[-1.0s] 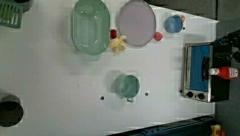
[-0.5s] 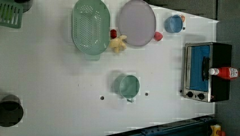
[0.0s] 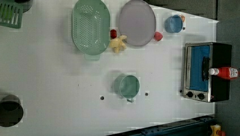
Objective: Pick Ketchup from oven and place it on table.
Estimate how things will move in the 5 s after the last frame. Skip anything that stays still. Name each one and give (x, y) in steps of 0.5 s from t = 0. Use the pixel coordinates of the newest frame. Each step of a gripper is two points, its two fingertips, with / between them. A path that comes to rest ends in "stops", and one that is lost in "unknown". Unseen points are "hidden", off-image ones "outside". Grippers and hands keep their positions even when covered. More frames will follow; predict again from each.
red ketchup bottle: (226, 73) (226, 73) (226, 73) (225, 72) (227, 71) (229, 69) (223, 48) (182, 58) (165, 70) (168, 65) (158, 68)
black robot gripper: outside (226, 65)/(230, 82) outside (230, 63)/(231, 80) (231, 64)/(231, 79) (232, 64)/(230, 76) (223, 40)/(227, 55) (184, 49)/(189, 62) (166, 61)/(171, 74) (167, 58)/(173, 69) (164, 52)/(172, 66)

